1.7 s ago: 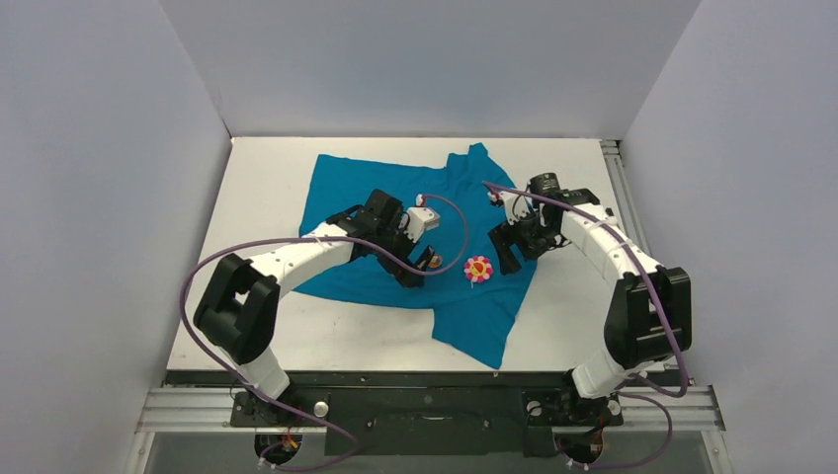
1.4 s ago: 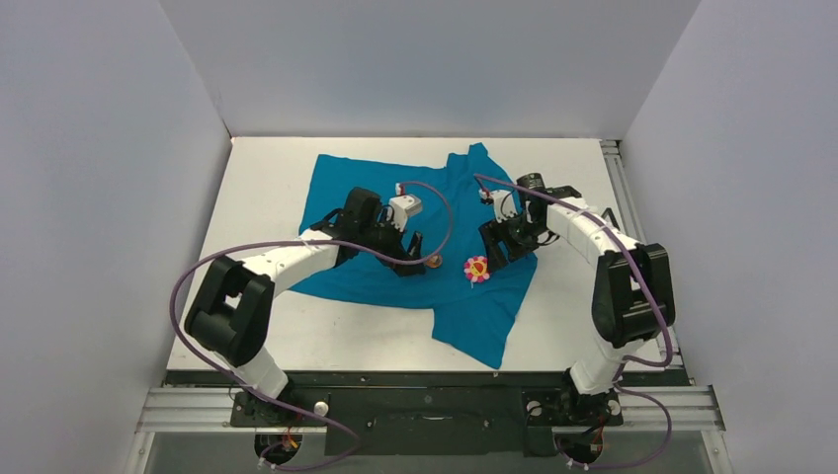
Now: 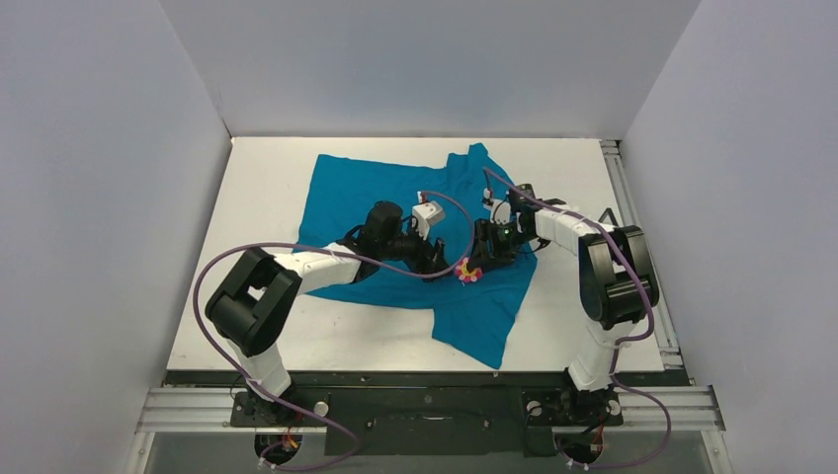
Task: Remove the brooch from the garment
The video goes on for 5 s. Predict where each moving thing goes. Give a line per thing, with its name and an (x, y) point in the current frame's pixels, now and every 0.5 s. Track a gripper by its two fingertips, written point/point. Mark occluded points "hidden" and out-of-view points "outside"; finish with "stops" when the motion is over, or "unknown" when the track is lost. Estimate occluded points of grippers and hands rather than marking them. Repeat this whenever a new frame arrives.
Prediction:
pink flower brooch: (469, 270) (462, 266) (466, 271) (473, 270) (475, 272) hidden (479, 254) (478, 247) (477, 248) (477, 252) hidden
robot's left gripper: (438, 254)/(453, 271) (444, 262)/(456, 284) (456, 264)/(463, 285) (462, 263)/(467, 284) (464, 265)/(465, 284) (467, 257)/(469, 270) (465, 247)/(466, 253) (462, 245)/(463, 253) (458, 245)/(459, 262) (460, 252)/(460, 255) (462, 264)/(462, 266)
robot's right gripper: (468, 269)/(480, 270) (474, 263)/(476, 264) (480, 261)/(482, 262) (479, 263)/(481, 264) (479, 268)/(481, 269) (480, 269)/(482, 270) (480, 265)/(484, 267) (471, 256)/(477, 259) (469, 252)/(475, 254) (476, 248)/(482, 251) (493, 239)/(508, 243)

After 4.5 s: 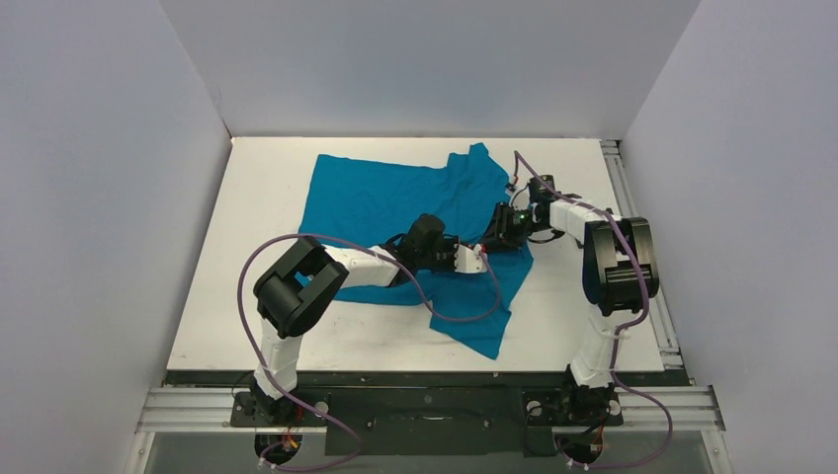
robot's right gripper: (478, 247)/(485, 251) (493, 239)/(508, 243) (490, 250)/(507, 251) (508, 248)/(523, 246) (486, 254)/(499, 247) (478, 248)/(489, 239) (474, 249)/(485, 243) (490, 242)/(502, 243) (474, 245)/(484, 247) (472, 255)/(479, 256) (477, 262)/(479, 263)

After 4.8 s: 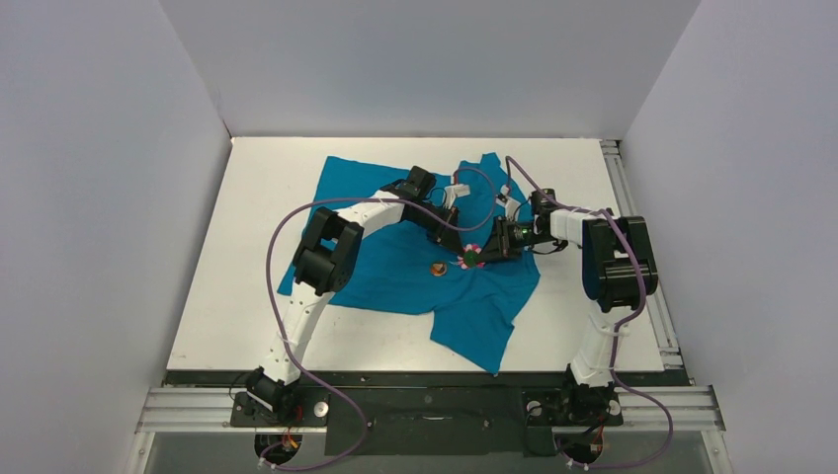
robot's left gripper: (464, 255)/(464, 255) (456, 250)/(463, 250) (464, 258)/(473, 260) (467, 256)/(473, 257) (467, 260)/(474, 261) stops

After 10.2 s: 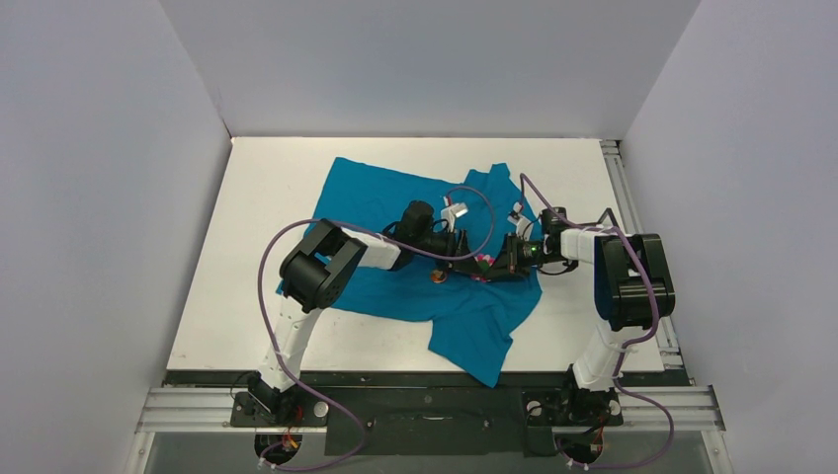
robot's left gripper: (474, 271)/(482, 272) (464, 263)/(474, 264) (452, 254)/(465, 257) (437, 248)/(452, 253) (440, 255)/(454, 261) (462, 268)/(471, 275) (468, 277)/(475, 282) (475, 280)/(477, 282) (476, 280)/(477, 281) (478, 278)/(479, 279) (467, 267)/(474, 270)

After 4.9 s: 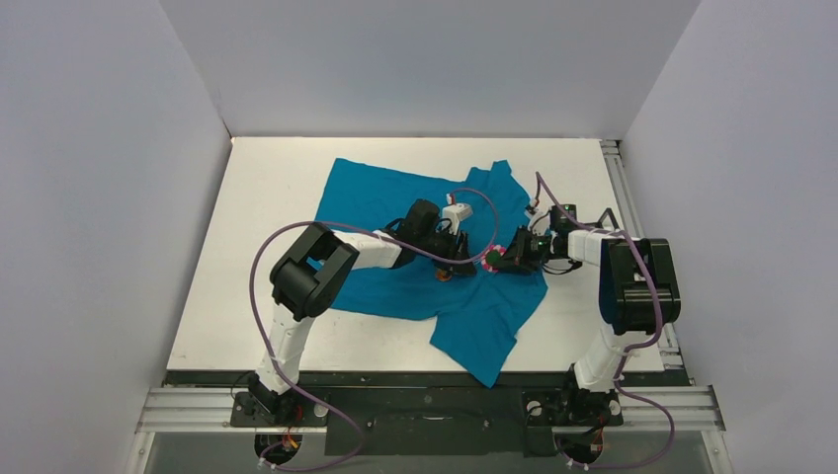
pink flower brooch: (494, 259) (500, 250) (498, 247) (493, 245) (488, 242) (483, 240) (477, 237) (472, 235) (467, 233) (462, 230) (457, 228)
robot's left gripper: (469, 269)/(475, 272) (464, 267)/(471, 270) (459, 270)/(466, 275) (442, 251)/(460, 263) (441, 271)/(453, 277) (452, 262)/(463, 265) (464, 259)/(469, 262) (464, 249)/(472, 249) (442, 244)/(453, 244) (449, 262)/(463, 265) (464, 258)/(473, 262)
robot's right gripper: (494, 267)/(496, 268) (501, 258)/(503, 259) (507, 247)/(509, 248) (500, 231)/(502, 232) (464, 226)/(464, 227) (460, 226)/(460, 228) (459, 236)/(460, 238) stops

